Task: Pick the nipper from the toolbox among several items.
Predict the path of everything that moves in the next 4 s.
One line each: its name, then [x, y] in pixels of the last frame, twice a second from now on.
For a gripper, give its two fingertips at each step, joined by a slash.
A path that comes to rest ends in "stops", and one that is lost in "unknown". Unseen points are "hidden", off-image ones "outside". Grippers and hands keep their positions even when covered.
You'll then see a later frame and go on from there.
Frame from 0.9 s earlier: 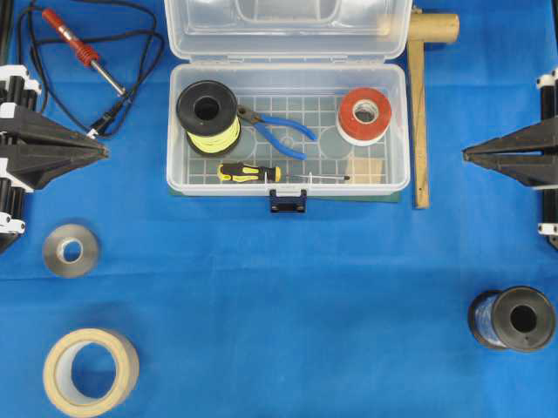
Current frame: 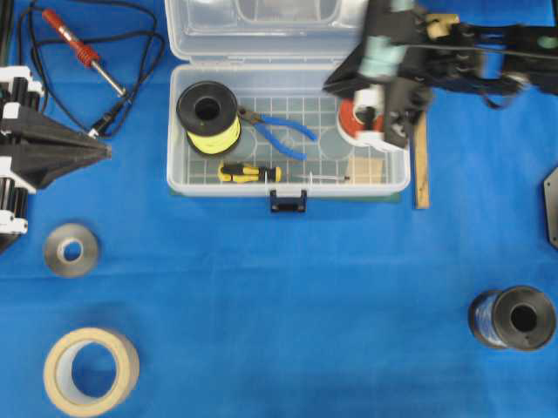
blue-handled nipper pliers: [272, 130] [272, 130] [272, 130] [277, 166] [281, 204] [286, 249] [289, 286] stops
robot's left gripper: [103, 144]/[102, 149] [103, 144]/[103, 149] [105, 145]/[104, 151] [105, 146]/[105, 151] [105, 132]/[105, 137] stops
robot's right gripper: [324, 95]/[329, 77] [283, 128]/[294, 88] [280, 130]/[287, 106] [284, 109]/[287, 97] [301, 107]/[304, 93] [297, 250]/[297, 236] [299, 284]/[300, 271] [304, 284]/[310, 230] [373, 217]/[376, 154]

